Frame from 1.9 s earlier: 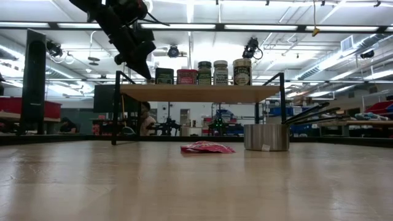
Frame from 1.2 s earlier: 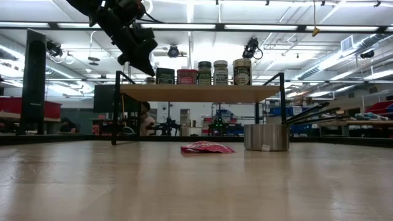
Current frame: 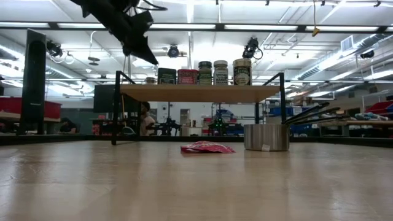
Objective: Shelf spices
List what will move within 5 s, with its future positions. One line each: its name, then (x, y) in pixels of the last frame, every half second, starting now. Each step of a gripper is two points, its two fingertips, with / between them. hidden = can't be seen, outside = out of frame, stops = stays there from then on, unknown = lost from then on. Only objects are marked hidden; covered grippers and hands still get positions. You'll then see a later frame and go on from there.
robot's left gripper: (157, 63)/(157, 62) (160, 74)/(161, 74) (159, 74)/(159, 74) (161, 65)/(161, 65) outside outside outside (113, 31)/(113, 31) (127, 41)/(127, 41) (123, 43)/(123, 43) (104, 41)/(104, 40)
robot's right gripper: outside outside outside outside outside outside outside outside (279, 24)/(279, 24) (270, 32)/(270, 32) (283, 37)/(283, 37)

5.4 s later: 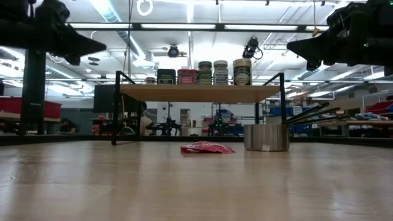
robot's left gripper: (105, 46)/(105, 46) (110, 66)/(110, 65) (109, 71)/(109, 71) (109, 73)/(109, 73) (109, 73)/(109, 73) (109, 73)/(109, 73) (109, 74)/(109, 74) (109, 83)/(109, 83) (110, 81)/(110, 81) (111, 78)/(111, 78) (111, 77)/(111, 77)
robot's right gripper: (286, 47)/(286, 47) (287, 54)/(287, 54) (285, 60)/(285, 60) (284, 61)/(284, 61) (291, 59)/(291, 59) (299, 57)/(299, 57) (304, 61)/(304, 61) stops

